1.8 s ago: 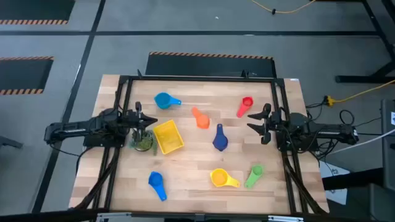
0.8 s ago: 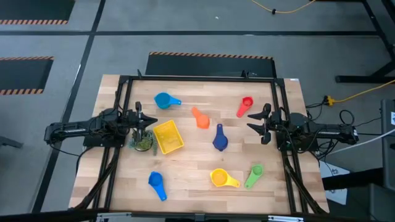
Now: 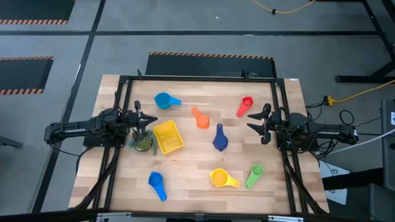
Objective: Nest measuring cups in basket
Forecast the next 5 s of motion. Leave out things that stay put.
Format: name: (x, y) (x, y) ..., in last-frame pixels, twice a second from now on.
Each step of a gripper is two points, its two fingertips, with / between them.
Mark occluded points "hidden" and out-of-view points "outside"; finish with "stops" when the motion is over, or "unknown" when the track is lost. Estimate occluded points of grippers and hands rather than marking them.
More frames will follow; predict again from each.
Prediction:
teal measuring cup: (166, 101) (166, 101) (166, 101) (166, 101) (166, 101) (166, 101) (166, 101) (166, 101) (166, 101) (165, 101) (177, 98)
robot's left gripper: (158, 119)/(158, 119) (157, 117)/(157, 117) (147, 99)/(148, 102) (145, 85)/(148, 87) (154, 73)/(158, 75) (160, 81)/(164, 83) (157, 88)/(161, 89) (155, 90)/(159, 92) (155, 94)/(159, 96) (156, 97)/(158, 99) (164, 94)/(165, 94)

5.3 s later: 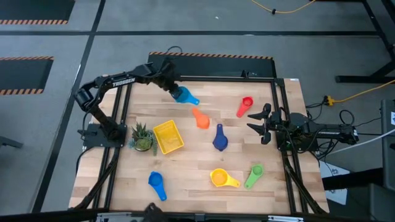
teal measuring cup: (185, 96) (197, 126) (197, 155) (198, 162) (198, 158) stops
robot's left gripper: (180, 91)/(181, 92) (196, 120)/(196, 121) (197, 145)/(197, 146) (198, 149)/(198, 150) (198, 146)/(198, 148) (199, 142)/(199, 146) (203, 140)/(203, 145) (189, 131)/(189, 136) (175, 144)/(175, 149) stops
robot's right gripper: (247, 124)/(248, 116) (247, 124)/(248, 116) (247, 124)/(248, 116) (247, 124)/(247, 117) (247, 124)/(247, 116) (247, 124)/(247, 116) (247, 126)/(247, 118) (255, 140)/(251, 131) (259, 134)/(255, 125) (235, 142)/(232, 134) (222, 162)/(218, 154)

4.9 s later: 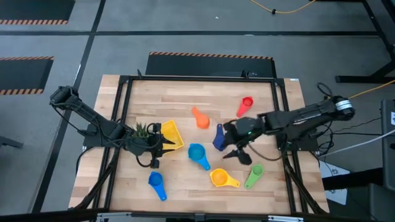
yellow measuring cup: (223, 178) (223, 178) (223, 178) (223, 178) (223, 178) (226, 177) (223, 169) (210, 157) (202, 151) stops
robot's right gripper: (223, 159)/(220, 151) (220, 171)/(216, 163) (218, 174)/(214, 167) (219, 175)/(215, 167) (218, 173)/(216, 168) (219, 171)/(218, 170) (222, 164)/(222, 164) (202, 143)/(203, 143) stops

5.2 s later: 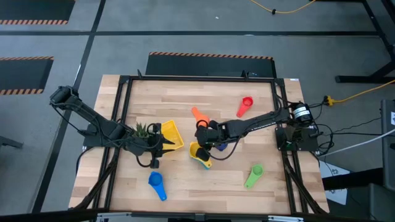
robot's right gripper: (199, 144)/(200, 141) (199, 144)/(201, 140) (209, 137)/(211, 133) (219, 117)/(220, 113) (221, 113)/(221, 110) (220, 120)/(220, 117) (219, 124)/(219, 121) (219, 128)/(219, 125) (219, 128)/(219, 125) (219, 127)/(219, 127) (222, 129)/(222, 128)

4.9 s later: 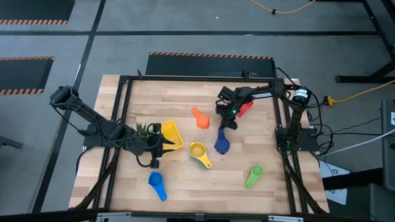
navy measuring cup: (222, 142) (222, 140) (216, 138) (199, 137) (193, 146) (187, 150) stops
robot's left gripper: (175, 144)/(175, 150) (175, 144)/(175, 150) (176, 143)/(176, 149) (179, 133)/(179, 138) (174, 124)/(174, 128) (174, 131)/(174, 134) (175, 134)/(175, 137) (180, 143)/(180, 146) stops
robot's right gripper: (220, 129)/(220, 129) (223, 124)/(223, 124) (220, 123)/(220, 123) (206, 128)/(206, 127) (204, 146)/(204, 145) (203, 153)/(203, 152) stops

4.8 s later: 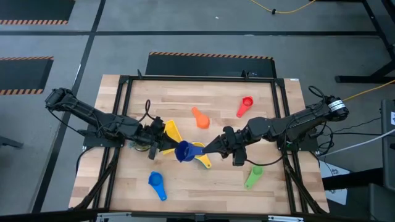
navy measuring cup: (189, 151) (189, 151) (189, 150) (189, 150) (188, 151) (186, 150) (185, 149) (184, 150) (190, 155) (200, 155) (204, 151)
robot's left gripper: (180, 146)/(180, 146) (180, 145)/(180, 145) (180, 144)/(180, 144) (180, 144)/(180, 144) (180, 142)/(180, 145) (180, 142)/(180, 145) (181, 141)/(181, 141) (181, 141)/(181, 141) (185, 144)/(185, 145) (201, 145)/(201, 145) (200, 140)/(200, 140)
robot's right gripper: (203, 152)/(203, 152) (203, 152)/(203, 152) (203, 152)/(203, 152) (203, 152)/(203, 152) (203, 152)/(203, 152) (201, 144)/(201, 144) (201, 145)/(201, 145) (200, 142)/(200, 140) (213, 116)/(214, 112) (228, 116)/(227, 112) (229, 118)/(228, 114)

